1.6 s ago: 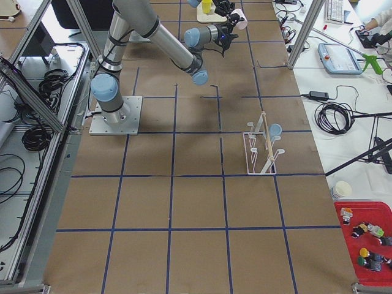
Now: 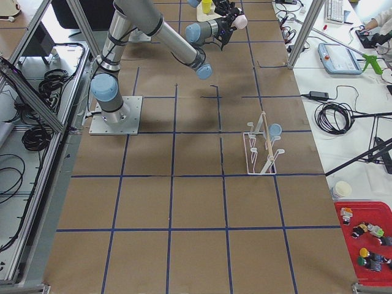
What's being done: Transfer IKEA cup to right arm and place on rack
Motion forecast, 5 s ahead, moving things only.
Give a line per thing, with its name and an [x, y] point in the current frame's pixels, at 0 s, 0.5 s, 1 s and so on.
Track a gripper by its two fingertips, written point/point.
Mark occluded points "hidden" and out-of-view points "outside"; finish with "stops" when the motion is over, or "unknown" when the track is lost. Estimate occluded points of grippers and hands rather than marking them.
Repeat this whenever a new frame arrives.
pale pink cup: [239, 21] [240, 22] [240, 22] [241, 22] [241, 22] [242, 23] [247, 25] [256, 34] [263, 45] [270, 59] [276, 78]
robot's left gripper: [233, 20]/[232, 21] [233, 21]/[232, 21] [233, 20]/[232, 21] [233, 20]/[232, 21] [233, 20]/[232, 20] [236, 16]/[230, 18] [239, 10]/[229, 13] [238, 1]/[229, 4] outside outside outside
robot's right gripper: [243, 14]/[236, 28] [244, 15]/[238, 28] [244, 14]/[238, 27] [245, 15]/[239, 27] [245, 16]/[240, 25] [245, 15]/[241, 25] [251, 18]/[247, 29] [259, 26]/[257, 38] [264, 35]/[266, 49] [271, 52]/[276, 64] [280, 71]/[284, 82]

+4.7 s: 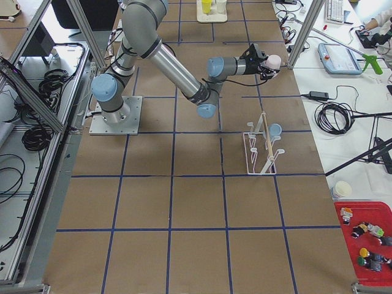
pale pink cup: [273, 64] [278, 87] [284, 109] [289, 129] [289, 134] [290, 140] [289, 145] [285, 149] [281, 153] stops
robot's right gripper: [275, 59]/[279, 71] [283, 79]/[286, 90] [291, 105]/[292, 116] [296, 125]/[297, 138] [297, 133]/[299, 147] [296, 136]/[298, 150] [293, 138]/[296, 152] [291, 142]/[293, 156] [290, 139]/[292, 158] [294, 133]/[296, 152] [295, 119]/[297, 139]

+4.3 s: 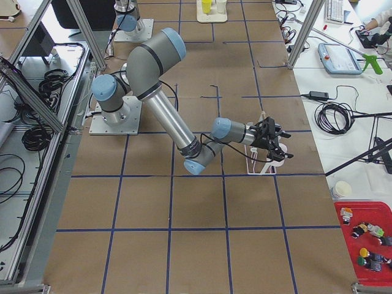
robot's right gripper: [291, 138]/[293, 156] [296, 126]/[298, 146] [291, 109]/[292, 130] [273, 91]/[272, 111] [247, 69]/[247, 85] [221, 48]/[220, 64] [200, 32]/[200, 45] [193, 35]/[194, 48] stops

